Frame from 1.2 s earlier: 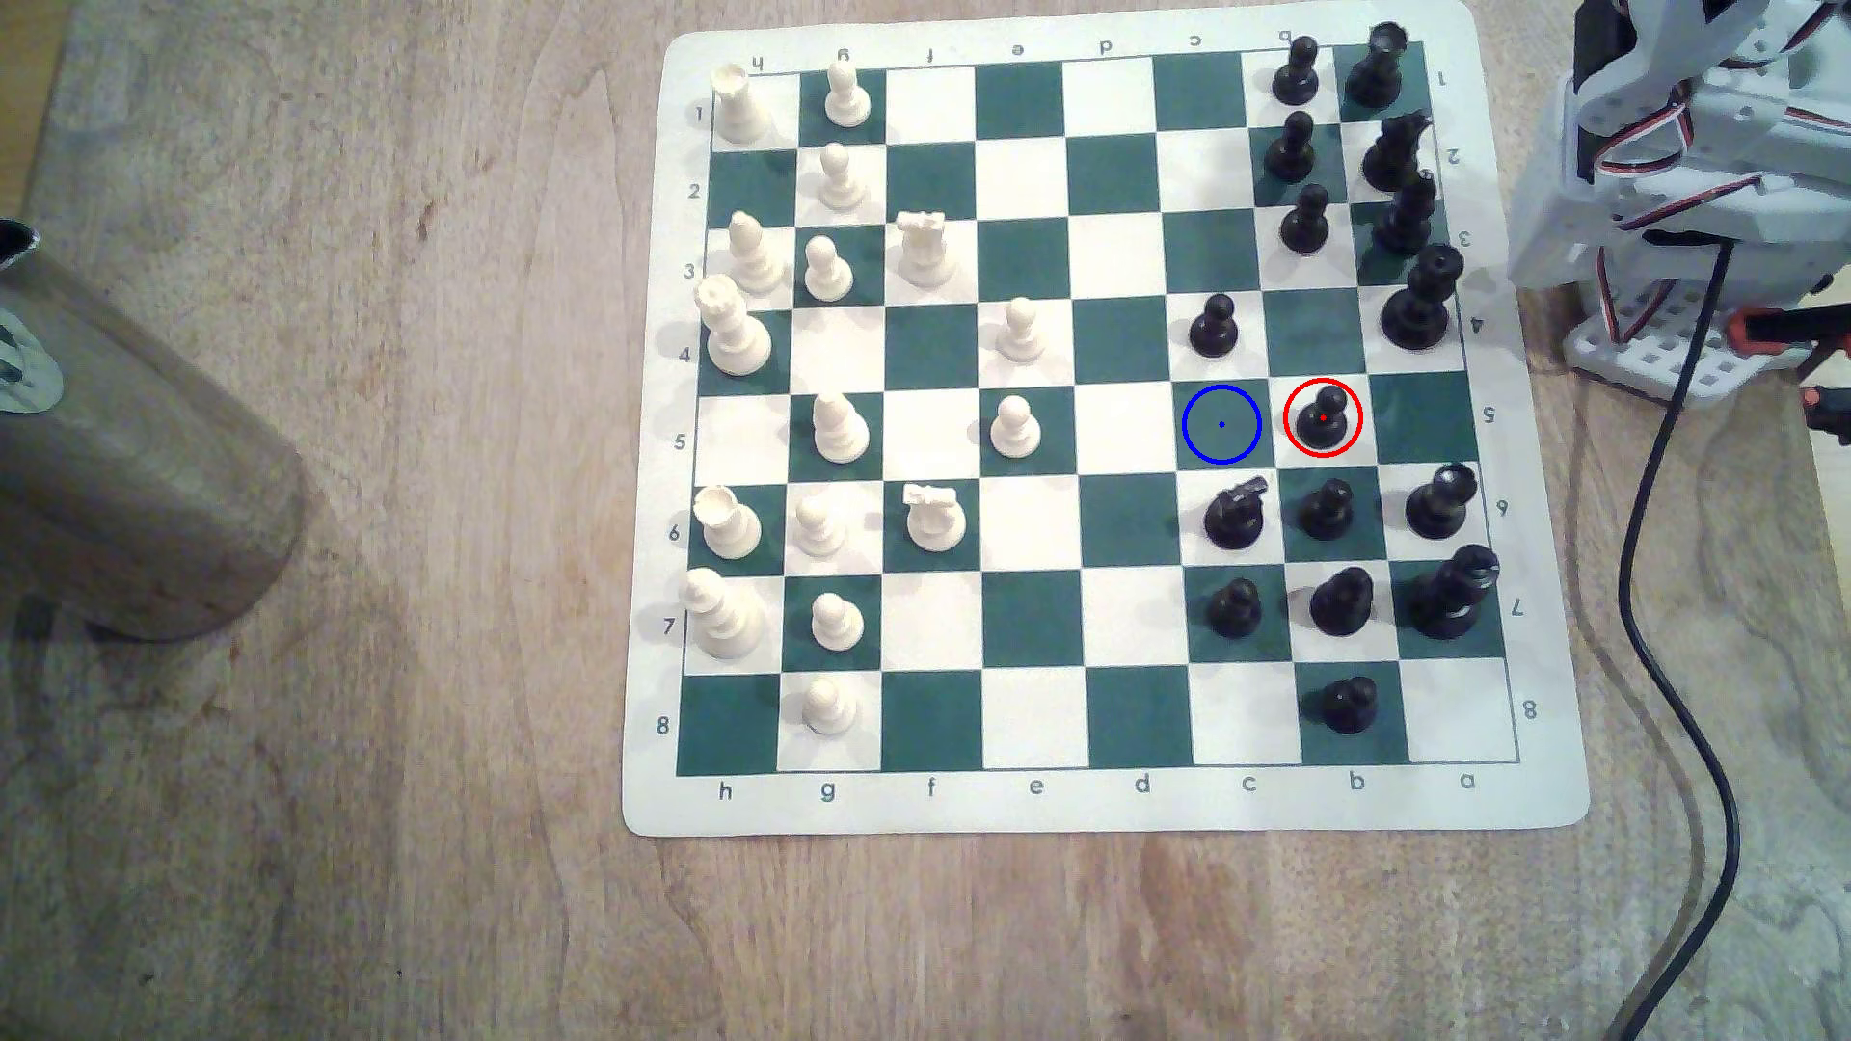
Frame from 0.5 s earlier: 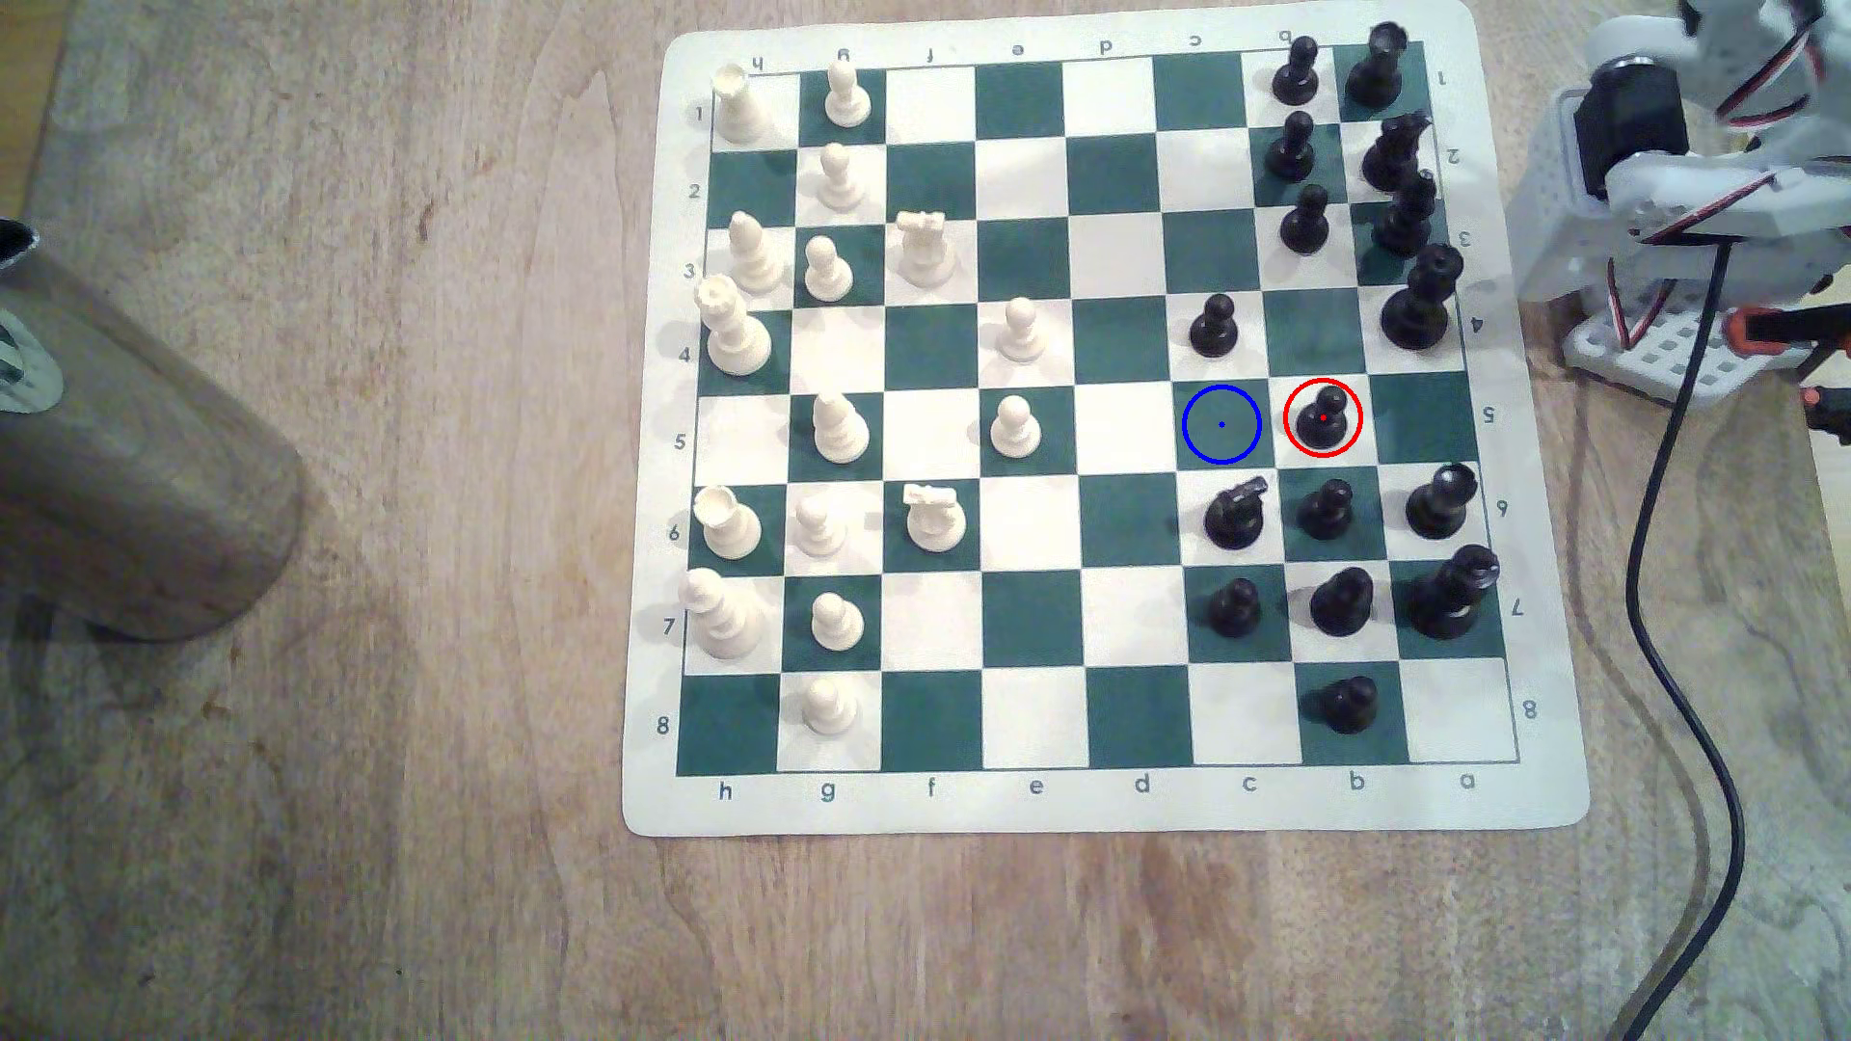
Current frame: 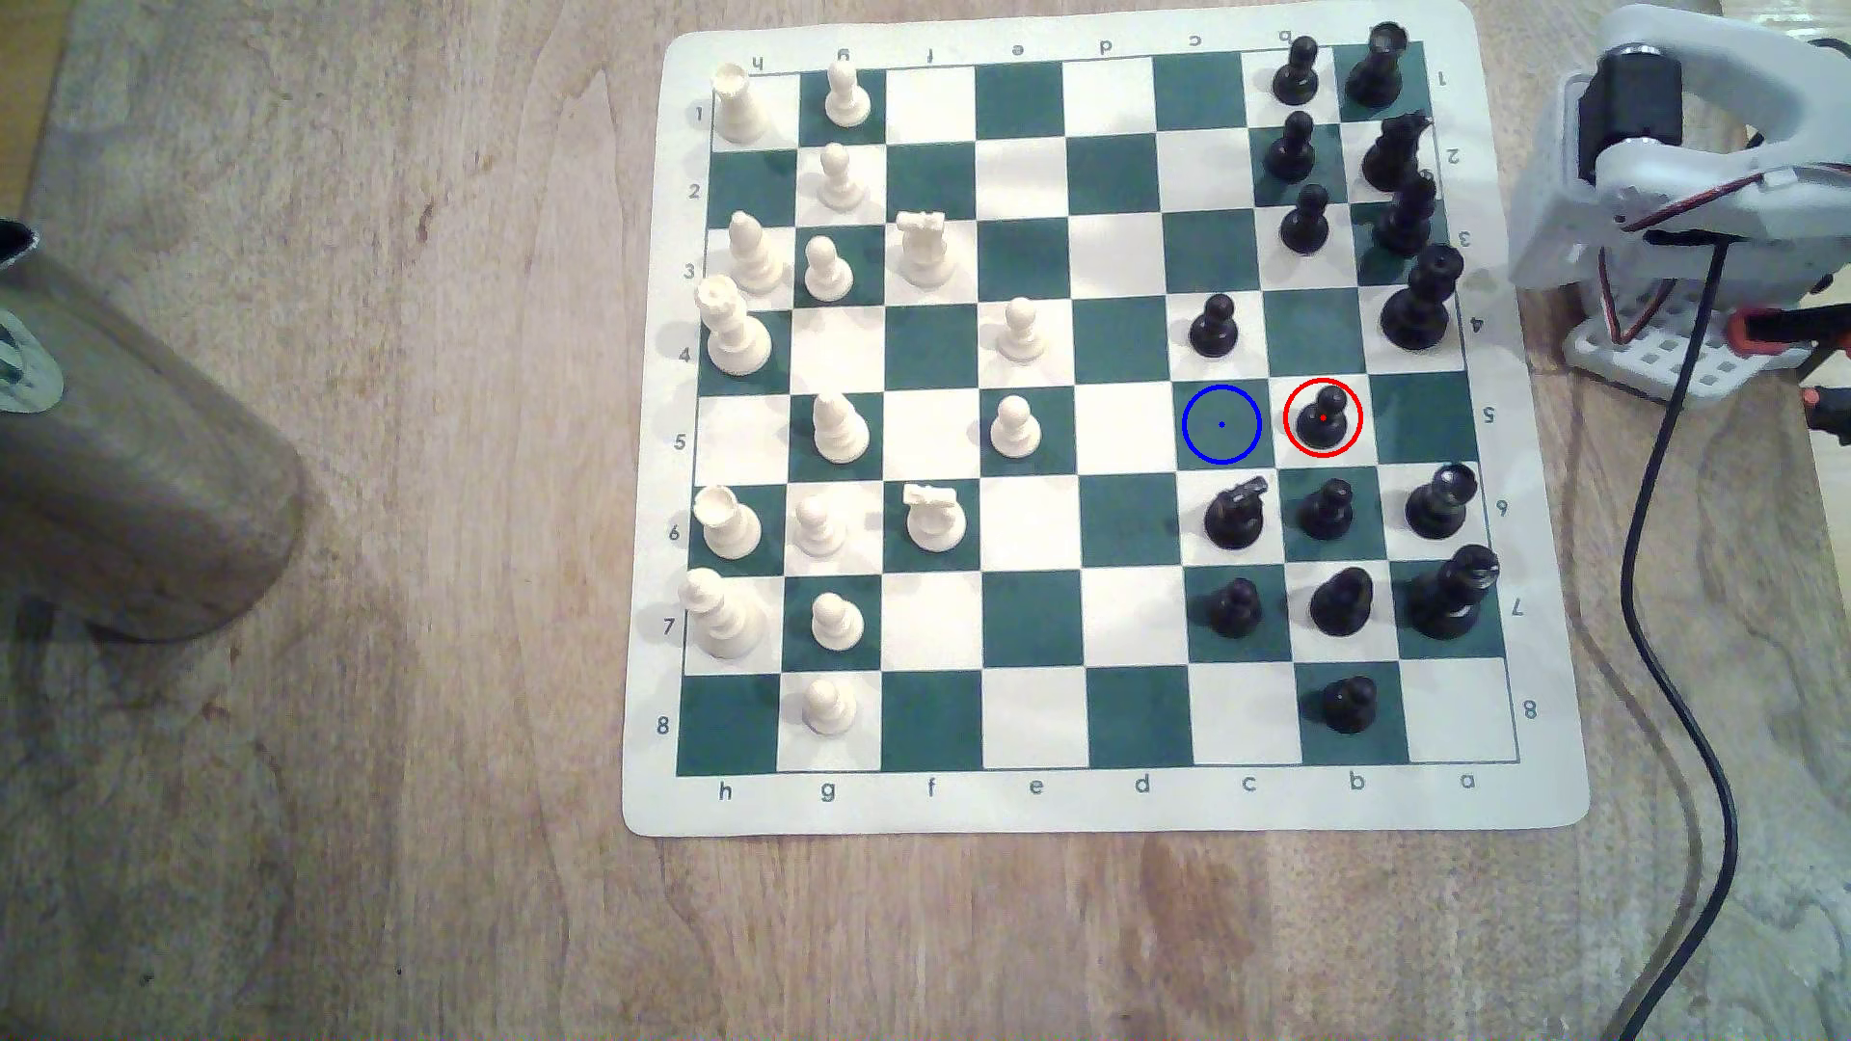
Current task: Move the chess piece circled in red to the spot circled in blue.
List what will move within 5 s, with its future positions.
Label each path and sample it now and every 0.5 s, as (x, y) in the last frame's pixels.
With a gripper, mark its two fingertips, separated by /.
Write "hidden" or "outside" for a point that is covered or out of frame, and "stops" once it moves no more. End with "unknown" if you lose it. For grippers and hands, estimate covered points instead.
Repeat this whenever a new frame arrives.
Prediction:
black pawn: (1322, 416) (1322, 416) (1322, 416) (1322, 416) (1322, 416) (1322, 416) (1322, 416) (1322, 416) (1286, 403) (1249, 390) (1230, 394)
gripper: outside (1333, 206)/(1362, 257) (1361, 317)/(1397, 367) (1345, 366)/(1375, 403) (1331, 376)/(1359, 413) (1309, 392)/(1337, 430) (1310, 403)/(1335, 436) (1298, 412)/(1317, 438) (1317, 398)/(1327, 411) (1259, 369)/(1268, 384) (1204, 406)/(1212, 421)

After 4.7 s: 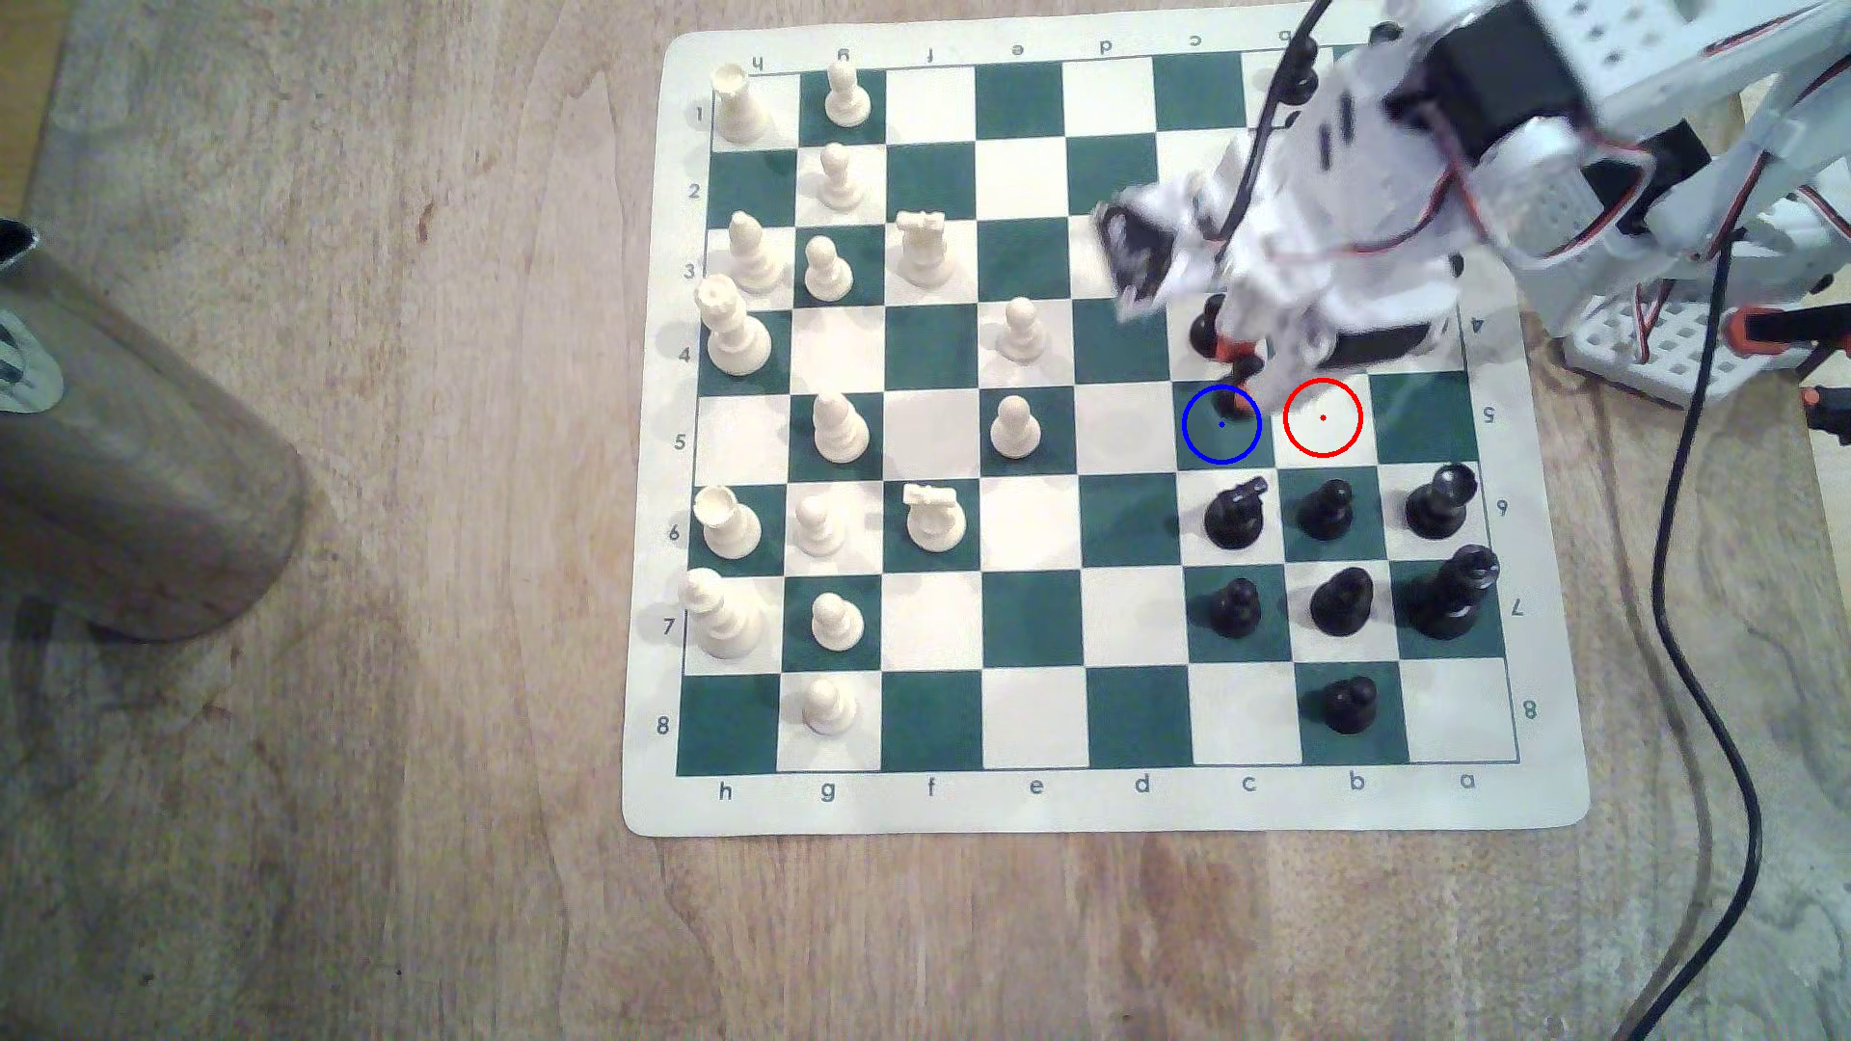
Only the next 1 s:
gripper: (1219, 383)/(1227, 398) (1201, 412)/(1209, 426) (1191, 411)/(1200, 426)

